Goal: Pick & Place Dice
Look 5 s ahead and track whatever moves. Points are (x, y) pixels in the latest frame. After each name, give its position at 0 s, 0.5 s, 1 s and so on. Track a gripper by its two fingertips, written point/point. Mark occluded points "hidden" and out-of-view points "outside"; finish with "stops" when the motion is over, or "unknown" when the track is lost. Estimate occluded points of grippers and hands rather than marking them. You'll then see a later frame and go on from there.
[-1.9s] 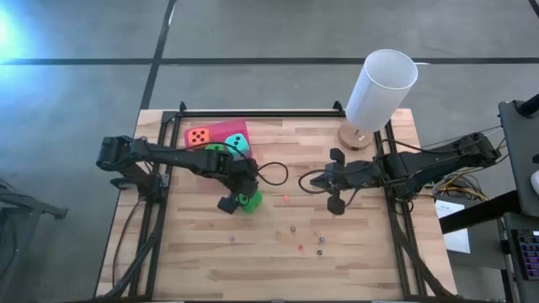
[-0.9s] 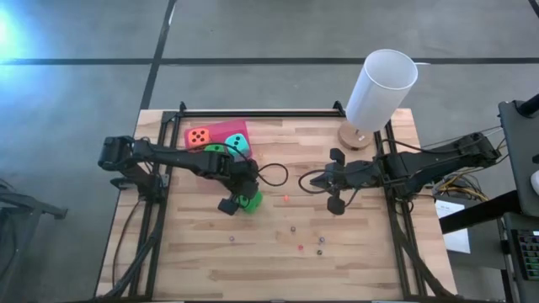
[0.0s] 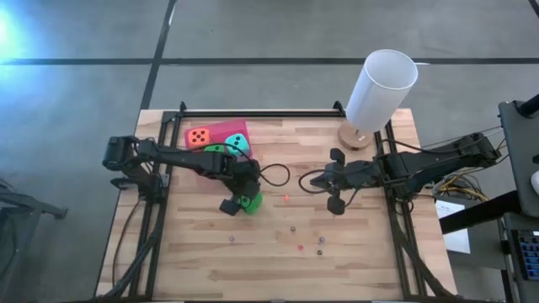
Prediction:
large green die: (250, 201) (249, 202) (248, 202) (248, 202) (249, 194) (247, 178) (238, 146) (224, 116) (223, 125) stops
robot's left gripper: (253, 192)/(243, 211) (251, 194)/(242, 213) (251, 195)/(242, 213) (252, 194)/(243, 210) (252, 188)/(244, 205) (248, 166)/(243, 183) (234, 135)/(232, 153) (221, 107)/(225, 123) (222, 117)/(226, 132) stops

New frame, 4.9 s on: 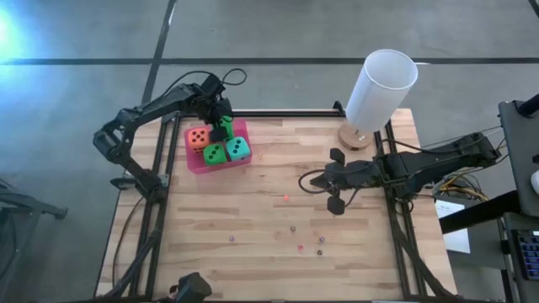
robot's right gripper: (310, 184)/(310, 182) (310, 184)/(310, 182) (310, 184)/(310, 182) (310, 184)/(310, 182) (306, 178)/(307, 176) (282, 146)/(282, 145) (254, 137)/(255, 136) (231, 132)/(231, 131) (228, 128)/(228, 127) (227, 129)/(228, 128) (233, 134)/(233, 133)

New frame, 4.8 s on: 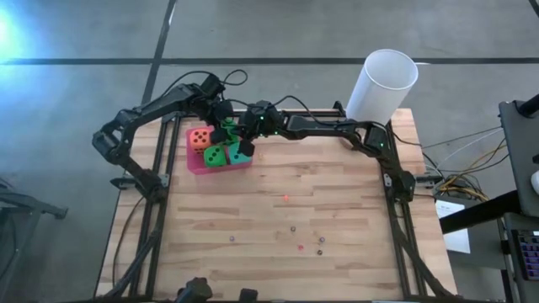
robot's left gripper: (227, 122)/(229, 138) (227, 122)/(229, 139) (221, 116)/(223, 134) (212, 132)/(213, 150) (215, 147)/(216, 165) (217, 148)/(218, 165) stops
robot's right gripper: (231, 133)/(231, 132) (229, 130)/(230, 129) (244, 130)/(244, 129) (278, 153)/(278, 152) (295, 182)/(294, 181) (291, 188)/(291, 187) (290, 193)/(288, 187) (286, 201)/(284, 195) stops

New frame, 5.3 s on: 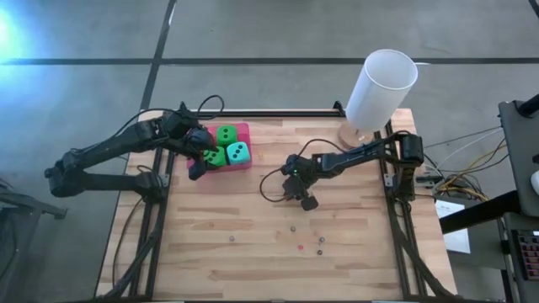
small orange die: (286, 198) (286, 198) (285, 197) (280, 193) (268, 173) (252, 145) (241, 141) stops
robot's right gripper: (286, 201)/(285, 198) (286, 201)/(284, 199) (285, 200)/(284, 198) (280, 195)/(279, 193) (268, 179)/(268, 177) (253, 143)/(253, 141) (240, 140)/(241, 139) (237, 141)/(239, 138) (244, 137)/(247, 132) stops

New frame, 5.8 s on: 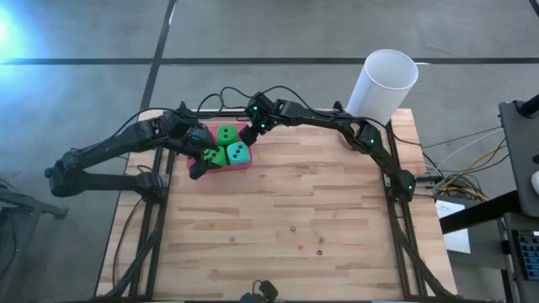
robot's left gripper: (219, 151)/(220, 167) (219, 150)/(220, 167) (219, 151)/(220, 167) (219, 150)/(220, 167) (219, 150)/(220, 167) (219, 150)/(220, 167) (218, 152)/(219, 169) (214, 157)/(213, 175) (217, 168)/(211, 186) (221, 193)/(212, 211) (226, 213)/(222, 226)
robot's right gripper: (243, 136)/(248, 132) (242, 140)/(246, 136) (243, 129)/(247, 126) (246, 131)/(250, 127) (244, 132)/(248, 127) (244, 131)/(247, 127) (255, 130)/(258, 125) (266, 142)/(268, 136) (273, 156)/(276, 149) (293, 166)/(295, 159) (307, 171)/(308, 165)

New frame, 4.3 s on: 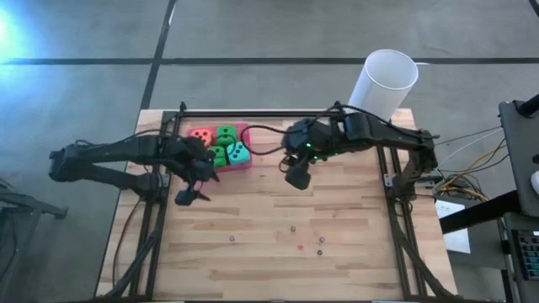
robot's left gripper: (218, 182)/(210, 200) (223, 209)/(217, 224) (228, 223)/(227, 234) (228, 230)/(229, 240) (233, 234)/(235, 246) (231, 233)/(236, 243) (229, 232)/(233, 241) (230, 234)/(232, 240) (231, 236)/(232, 239) (234, 220)/(235, 222) (211, 168)/(214, 169)
robot's right gripper: (283, 163)/(286, 156) (302, 170)/(303, 164) (312, 173)/(313, 167) stops

